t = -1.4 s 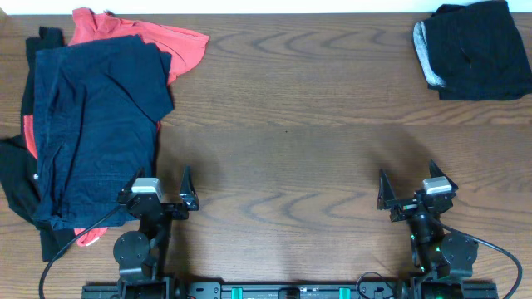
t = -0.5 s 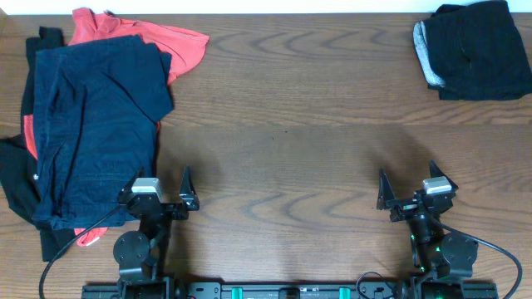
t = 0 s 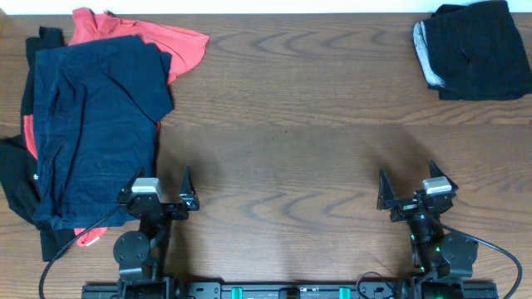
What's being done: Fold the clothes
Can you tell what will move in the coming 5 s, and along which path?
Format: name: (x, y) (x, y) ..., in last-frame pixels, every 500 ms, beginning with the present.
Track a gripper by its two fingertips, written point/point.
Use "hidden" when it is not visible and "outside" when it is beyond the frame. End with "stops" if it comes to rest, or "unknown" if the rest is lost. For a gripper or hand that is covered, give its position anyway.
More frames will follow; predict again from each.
robot's left gripper: (145, 169)/(188, 168) (145, 169)/(188, 168) (145, 169)/(187, 168) (145, 169)/(187, 168) (144, 165)/(186, 162) (143, 131)/(186, 127) (131, 133)/(172, 124) (67, 176)/(98, 147) (32, 199)/(54, 162) (38, 223)/(54, 184) (61, 181)/(61, 180)
robot's right gripper: (382, 169)/(428, 162) (382, 169)/(428, 162) (384, 167)/(431, 159) (387, 164)/(435, 156) (390, 160)/(439, 153) (389, 100)/(438, 86) (365, 67)/(400, 58) (360, 74)/(392, 66) (353, 84)/(383, 76) (345, 90)/(374, 82) (344, 90)/(372, 82)

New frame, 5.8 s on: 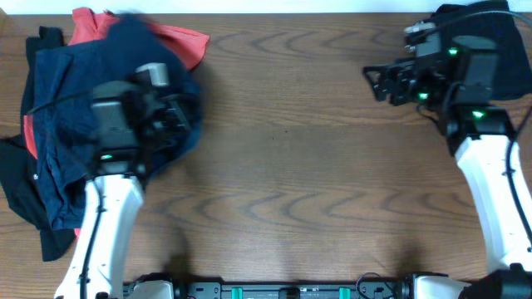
navy blue shorts: (140, 106) (205, 112) (246, 120) (259, 120) (259, 120) (261, 121) (262, 122) (280, 123) (292, 111) (299, 104) (301, 103)
robot's left gripper: (205, 97)/(206, 97) (298, 97)/(299, 97) (346, 130)/(348, 131) (304, 120)/(326, 127) (228, 138)/(261, 137) (204, 140)/(241, 141) (196, 138)/(234, 139) (196, 138)/(234, 139) (196, 136)/(234, 137) (190, 126)/(229, 126) (160, 124)/(195, 113)
robot's right gripper: (372, 67)/(401, 60) (419, 53)/(454, 50) (424, 51)/(459, 50) (426, 53)/(463, 53) (352, 77)/(385, 63) (334, 108)/(358, 98) (336, 134)/(351, 129) (350, 141)/(370, 139) (357, 92)/(383, 92) (352, 76)/(386, 75) (330, 58)/(367, 51)

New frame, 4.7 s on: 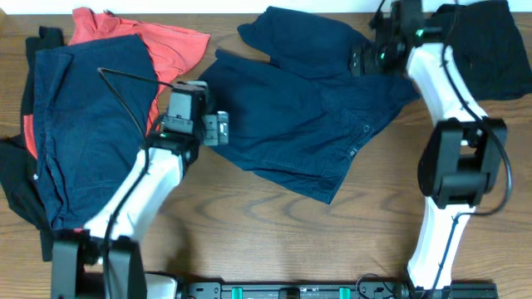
navy blue shorts: (301, 103) (301, 103) (301, 103) (299, 105) (297, 109) (289, 116) (286, 119) (286, 119) (293, 128) (310, 150) (327, 173)
robot's left gripper: (179, 121)/(217, 120) (164, 125)/(195, 112) (173, 122)/(193, 114) (183, 123)/(188, 121) (182, 139)/(182, 139) (173, 164)/(174, 164) (173, 166)/(174, 165) (173, 165)/(174, 165) (173, 164)/(174, 164) (164, 184)/(164, 183) (152, 194)/(153, 193)
robot's right gripper: (349, 61)/(385, 59) (309, 70)/(342, 60) (294, 77)/(323, 66) (295, 75)/(323, 64) (328, 92)/(355, 91) (354, 117)/(377, 120) (343, 163)/(364, 165) (334, 206)/(350, 208) (339, 204)/(339, 204) (388, 180)/(388, 180) (420, 178)/(420, 178)

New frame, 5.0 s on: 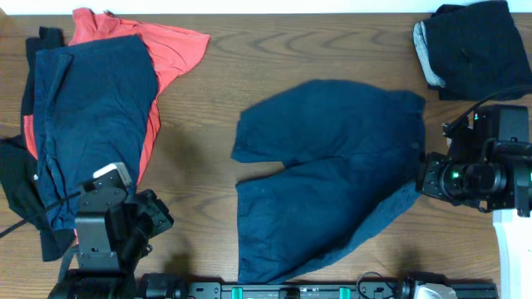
navy blue shorts: (327, 173) (337, 189) (337, 189) (337, 189) (337, 189) (337, 189) (337, 187) (330, 175) (322, 160) (319, 154) (319, 154)
robot's left gripper: (152, 194)/(153, 193) (175, 211)/(191, 205) (216, 235)/(234, 232) (231, 253)/(250, 253) (235, 268)/(254, 269) (241, 275)/(260, 275) (253, 272)/(254, 272) (232, 214)/(233, 214) (203, 163)/(204, 163) stops
robot's right gripper: (420, 178)/(420, 178) (413, 165)/(426, 169) (410, 158)/(422, 162) (408, 155)/(420, 159) (407, 152)/(421, 156) (407, 151)/(421, 156) (407, 151)/(421, 155) (406, 153)/(420, 157) (373, 193)/(386, 197) (344, 243)/(355, 246) (356, 245)/(372, 250)

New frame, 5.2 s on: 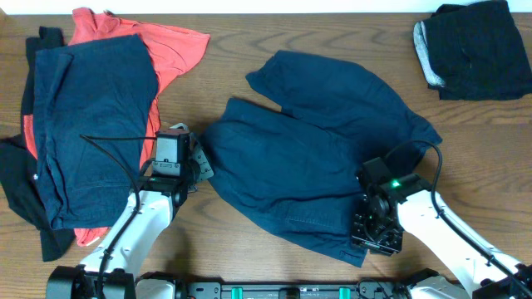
navy blue shorts: (319, 154) (319, 154) (318, 150) (302, 137) (291, 134) (294, 138) (299, 136) (300, 130) (299, 125) stops
robot's left gripper: (201, 160)/(201, 160) (201, 160)/(202, 160) (197, 164)/(198, 164) (163, 167)/(164, 167) (159, 181)/(160, 181) (166, 185)/(167, 185) (182, 125)/(183, 125) (193, 98)/(194, 98) (187, 85)/(215, 73) (189, 88)/(226, 80) (201, 103)/(234, 100)
robot's right gripper: (354, 246)/(370, 251) (346, 257)/(356, 260) (350, 233)/(350, 233) (385, 144)/(385, 144) (405, 164)/(405, 164) (410, 152)/(410, 152) (400, 115)/(400, 115) (398, 93)/(398, 93) (396, 89)/(396, 89) (383, 77)/(407, 86) (412, 99)/(434, 110)

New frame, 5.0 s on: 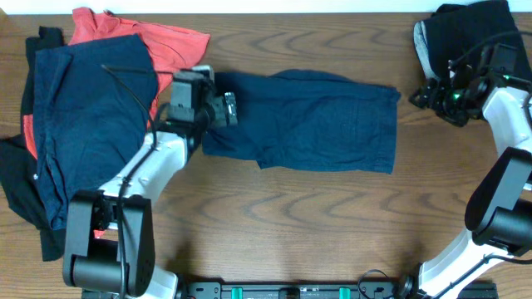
navy blue shorts: (300, 121) (300, 121) (300, 121) (300, 121) (300, 121) (299, 120) (310, 120) (330, 121) (334, 113) (313, 101) (304, 100)
robot's left gripper: (201, 103)/(234, 100) (209, 97)/(214, 97) (218, 111)/(218, 111) (217, 116)/(218, 116) (217, 116)/(218, 116) (217, 116)/(217, 116) (218, 115)/(219, 115) (248, 120)/(249, 120) (264, 126)/(265, 126) stops
robot's right gripper: (412, 99)/(434, 110) (403, 108)/(418, 115) (392, 107)/(408, 115) (395, 110)/(413, 117) (388, 125)/(405, 132) (374, 124)/(384, 127) (382, 135)/(382, 135) (419, 123)/(419, 123) (377, 90)/(377, 90) (314, 86)/(314, 86) (288, 87)/(288, 87)

